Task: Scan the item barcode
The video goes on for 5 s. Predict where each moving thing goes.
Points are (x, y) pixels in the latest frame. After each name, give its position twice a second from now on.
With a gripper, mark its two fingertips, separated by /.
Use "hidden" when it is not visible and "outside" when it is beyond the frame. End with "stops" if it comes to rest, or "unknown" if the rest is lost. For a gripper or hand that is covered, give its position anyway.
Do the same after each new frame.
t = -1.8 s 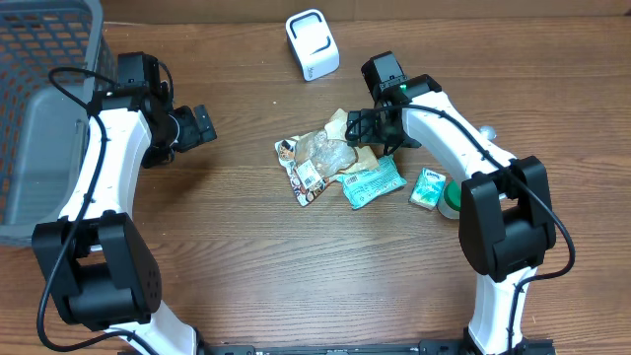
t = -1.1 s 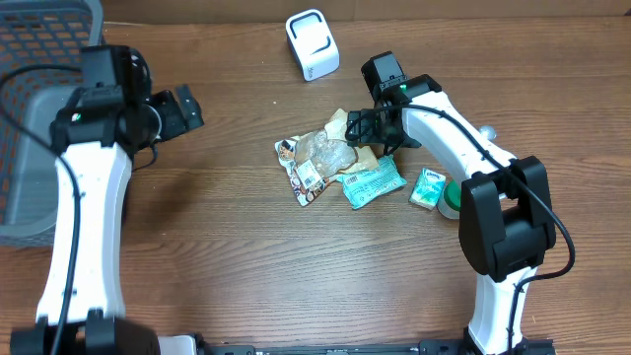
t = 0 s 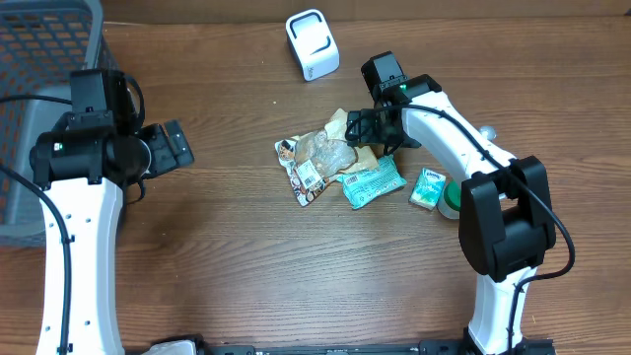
robot's left gripper: (131, 171)/(183, 149) (172, 195)/(215, 176) (196, 216)/(236, 201) (198, 219)/(238, 206) (199, 224)/(239, 214) (198, 233)/(238, 223) (192, 248)/(233, 237) (185, 231)/(227, 221) (184, 213)/(230, 210) (179, 208)/(227, 207) (179, 208)/(227, 207)

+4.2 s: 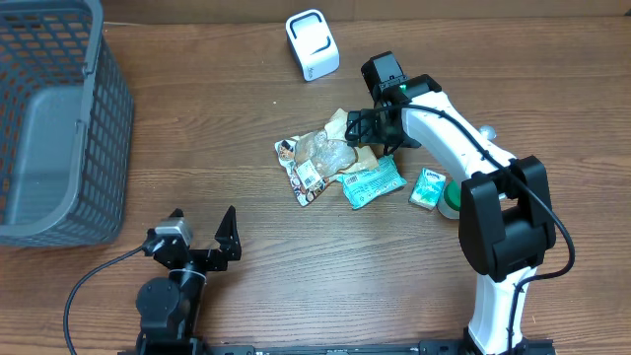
robot's right gripper: (355, 138)/(399, 139) (355, 138)/(399, 139) (355, 138)/(399, 139) (355, 138)/(399, 139) (355, 138)/(399, 139) (355, 138)/(399, 139) (353, 128)/(398, 129) (366, 88)/(420, 89) (379, 92)/(435, 92) (435, 143)/(495, 144) (473, 216)/(530, 221)

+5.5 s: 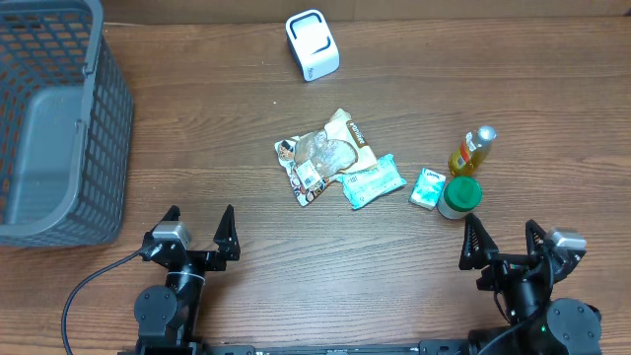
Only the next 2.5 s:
robot's right gripper: (473, 216)/(526, 221) (467, 196)/(528, 181) (436, 201)/(489, 186) (431, 206)/(481, 194) stops

